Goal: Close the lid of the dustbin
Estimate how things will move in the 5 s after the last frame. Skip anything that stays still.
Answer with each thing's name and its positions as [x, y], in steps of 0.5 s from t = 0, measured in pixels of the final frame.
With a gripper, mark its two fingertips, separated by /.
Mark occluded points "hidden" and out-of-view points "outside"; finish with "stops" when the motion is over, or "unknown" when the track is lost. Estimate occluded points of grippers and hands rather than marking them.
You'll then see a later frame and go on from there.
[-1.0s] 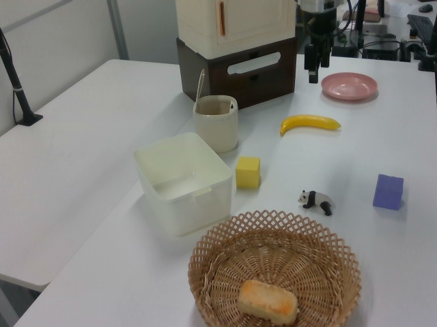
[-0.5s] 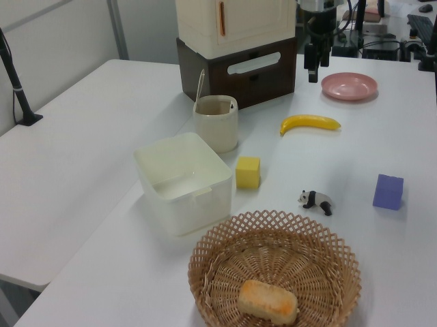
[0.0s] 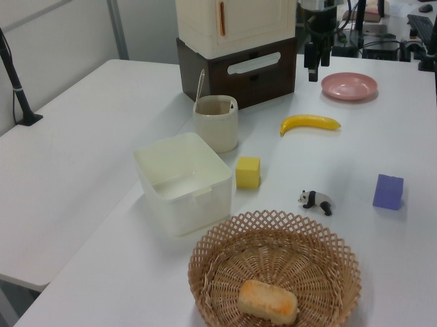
gripper: [325, 67]/[314, 81] [294, 62]/[290, 66] [238, 37]/[236, 37] [198, 42]/[197, 42] [192, 59]/[192, 59] [196, 75]/[195, 76] [215, 73]/[215, 74] [216, 69]/[215, 70] [203, 62]/[203, 63] [202, 77]/[201, 78] [199, 60]/[199, 61]

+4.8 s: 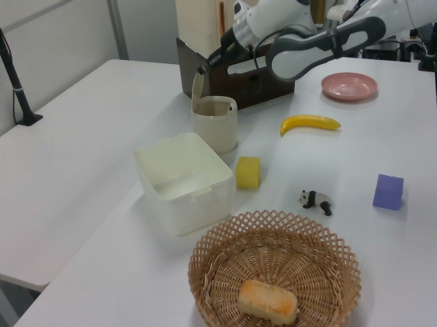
cream dustbin lid: [197, 89] [197, 89] [197, 89] [201, 89] [208, 98] [214, 106] stops
gripper: [200, 70]/[200, 71] [198, 57]/[198, 57] [192, 64]/[192, 64] [197, 74]/[196, 74] [210, 100]/[210, 100] [212, 105]/[212, 105] [213, 102]/[213, 102] [215, 106]/[215, 106] [215, 101]/[215, 101] [265, 82]/[259, 87] [318, 66]/[305, 79]

